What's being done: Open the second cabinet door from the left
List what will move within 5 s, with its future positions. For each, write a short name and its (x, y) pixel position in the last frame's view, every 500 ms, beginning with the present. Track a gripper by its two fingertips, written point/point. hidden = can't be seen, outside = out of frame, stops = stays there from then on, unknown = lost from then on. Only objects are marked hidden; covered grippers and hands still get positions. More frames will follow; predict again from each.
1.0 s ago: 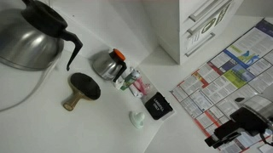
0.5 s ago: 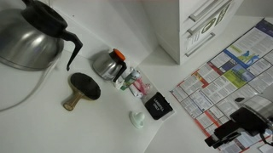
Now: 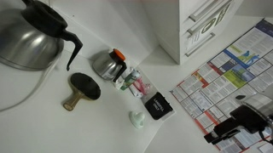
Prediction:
gripper: (210, 141)/(206, 140) (215, 106)/(214, 104) (229, 69)/(234, 64) (227, 62)/(232, 55) (220, 38)/(224, 26) (227, 19)/(235, 4) (227, 20)/(233, 5) (219, 24)/(223, 12) (213, 26)/(216, 13) (208, 21)/(208, 15) (207, 19)/(207, 17)

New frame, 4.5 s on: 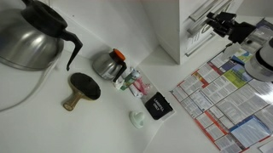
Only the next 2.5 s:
white cabinet door with paper sign: (207, 25) (209, 24) (210, 23) (213, 23) (224, 26) (230, 28)
gripper: (208, 21)/(209, 15) (207, 19)/(207, 17) (208, 21)/(209, 19) (214, 26)/(214, 24) (221, 35)/(222, 33) (228, 45)/(230, 43)

